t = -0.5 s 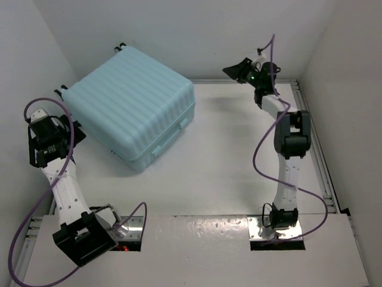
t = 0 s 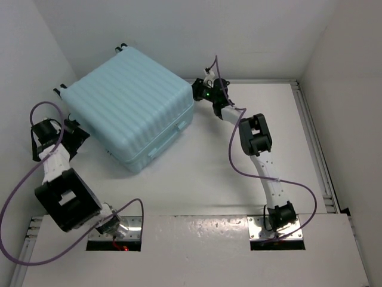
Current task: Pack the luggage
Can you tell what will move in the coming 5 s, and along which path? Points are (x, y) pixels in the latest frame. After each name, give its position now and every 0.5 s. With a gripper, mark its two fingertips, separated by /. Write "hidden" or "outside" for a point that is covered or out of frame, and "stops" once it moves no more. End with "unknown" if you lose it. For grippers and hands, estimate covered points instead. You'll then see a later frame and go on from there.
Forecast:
light blue hard-shell suitcase: (129, 108) (144, 106) (159, 104) (174, 102) stops
robot's left gripper: (78, 150)/(89, 135) (92, 126)/(106, 116) (113, 121)/(131, 113) (97, 106)/(121, 109) (126, 135)/(145, 147) (125, 136)/(144, 147) (125, 136)/(145, 147) (150, 143)/(162, 162) (186, 160)/(191, 176) (190, 150)/(197, 163) (189, 155)/(193, 161)
robot's right gripper: (179, 93)/(182, 93) (194, 102)/(196, 103) (224, 96)/(228, 98) (250, 120)/(260, 115) (209, 159)/(220, 152) (207, 143)/(218, 141) (207, 135)/(209, 135) (209, 135)/(209, 135) stops

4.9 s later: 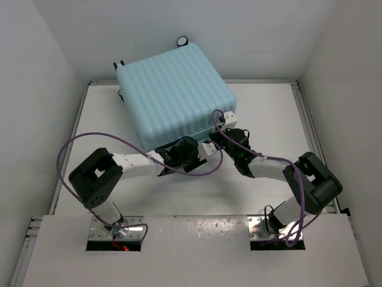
light blue hard-shell suitcase: (175, 102) (176, 102) (177, 102) (178, 102) (178, 102) (178, 102) (174, 103) (165, 102) (162, 102) stops
robot's left gripper: (189, 153)/(194, 162) (183, 158)/(183, 158) (162, 164)/(162, 164) (199, 146)/(202, 153) (205, 144)/(208, 151) (205, 145)/(206, 146) (196, 150)/(197, 151) (182, 147)/(183, 149) stops
robot's right gripper: (210, 134)/(211, 134) (220, 131)/(220, 131) (233, 129)/(233, 129) (233, 129)/(233, 129) (232, 129)/(232, 129) (232, 129)/(233, 129) (232, 131)/(232, 131) (218, 126)/(218, 126) (219, 126)/(219, 125) (218, 108)/(218, 108) (236, 81)/(237, 80)

